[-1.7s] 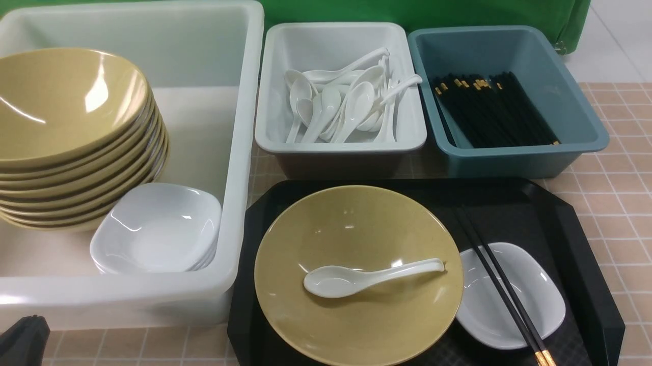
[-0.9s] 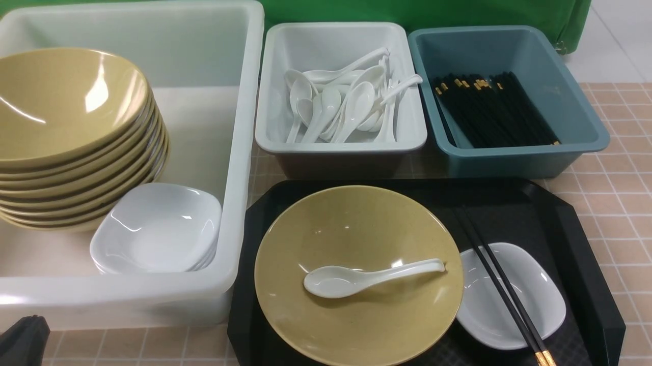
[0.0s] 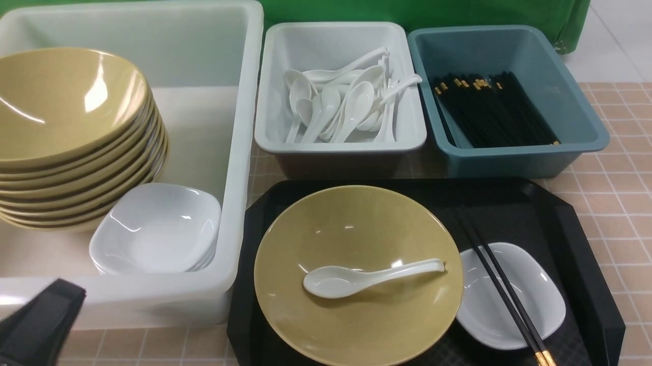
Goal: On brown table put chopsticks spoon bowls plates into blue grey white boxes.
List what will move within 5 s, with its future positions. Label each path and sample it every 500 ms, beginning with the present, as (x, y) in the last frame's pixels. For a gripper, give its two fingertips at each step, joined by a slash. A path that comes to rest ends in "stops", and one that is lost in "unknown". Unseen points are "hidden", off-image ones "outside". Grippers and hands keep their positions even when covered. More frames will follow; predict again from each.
black chopsticks with gold ends: (504, 289) (504, 289) (504, 289) (504, 289) (512, 290) (525, 226) (528, 67) (502, 104) (497, 112) stops
white soup spoon: (369, 279) (369, 279) (369, 279) (369, 279) (369, 279) (369, 279) (370, 280) (371, 280) (369, 279) (369, 279) (358, 242)
robot's left gripper: (71, 292)/(71, 292) (47, 218)/(47, 218) (252, 258)/(252, 258) (261, 271)/(261, 271) (261, 271)/(261, 271) (283, 245)/(283, 245) (321, 108)/(321, 108) (310, 97)/(310, 97) (231, 168)/(231, 168) (182, 261)/(182, 261) (155, 308)/(155, 309)
robot's right gripper: outside outside (575, 259)/(578, 257) (497, 291)/(530, 271) (501, 305)/(516, 296) (523, 245)/(534, 238) (511, 58)/(523, 55) (487, 80)/(514, 76) (433, 151)/(453, 123) (400, 303)/(392, 264) (389, 284)/(388, 272)

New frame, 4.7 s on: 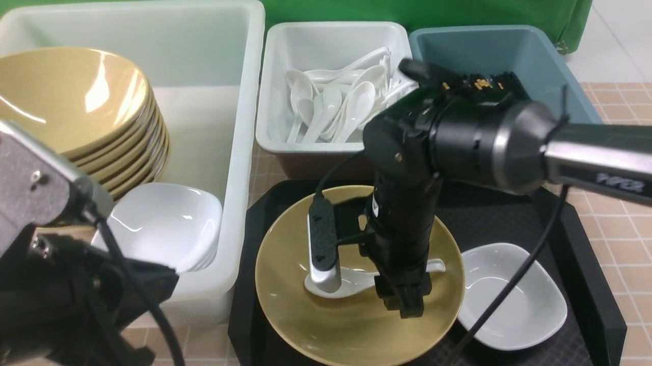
white soup spoon: (369, 279) (334, 149) (328, 79) (344, 101) (341, 101) (341, 101) (341, 101) hidden (341, 101) stops
large tan bowl: (359, 274) (359, 274) (359, 274) (359, 274) (359, 274) (373, 273) (362, 205) (206, 72) (46, 39) (43, 84) (43, 97)
robot's left gripper: (167, 282)/(167, 282) (162, 301)/(162, 302) (158, 245)/(158, 245) (243, 140)/(243, 140) (300, 179)/(316, 191) (316, 212)/(341, 227) (318, 173)/(318, 173) outside outside outside (223, 98)/(272, 105)
robot's right gripper: (395, 309)/(389, 273) (369, 208)/(368, 194) (326, 48)/(335, 38) (387, 87)/(415, 62) (493, 103)/(511, 86) (525, 184)/(537, 168) (469, 165)/(471, 161) (348, 168)/(349, 163) (364, 161)/(365, 155) (372, 152)/(373, 147) (516, 173)/(519, 169)

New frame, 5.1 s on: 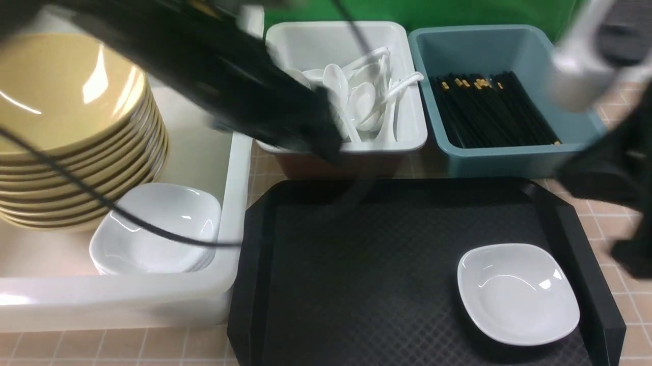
small white dish: (519, 294) (520, 295) (508, 279) (364, 179) (157, 178) (146, 214) (151, 225) stops
robot's left gripper: (288, 139)/(335, 151) (447, 250)/(492, 267) (483, 281)/(488, 283) (341, 120)/(341, 120) (60, 157)/(61, 157) (98, 191)/(111, 193) (35, 179)/(84, 184) (3, 289)/(3, 289) outside stops
robot's right gripper: (564, 183)/(567, 179) outside outside (491, 239)/(493, 233) (293, 264)/(295, 258) (298, 264)/(300, 257) (345, 205)/(348, 199) (430, 202)/(433, 193) (412, 175)/(417, 163) (353, 214)/(358, 203) (609, 187)/(612, 183)

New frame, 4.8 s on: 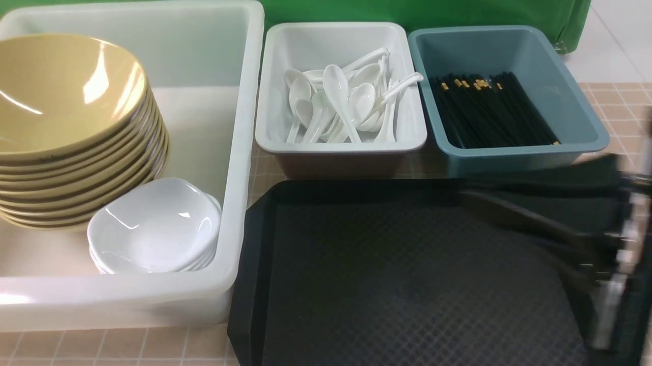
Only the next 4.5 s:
robot's left gripper: outside outside outside outside outside (37, 315)/(38, 315) (45, 329)/(45, 329) stops
robot's right gripper: (473, 199)/(475, 193) outside outside stops

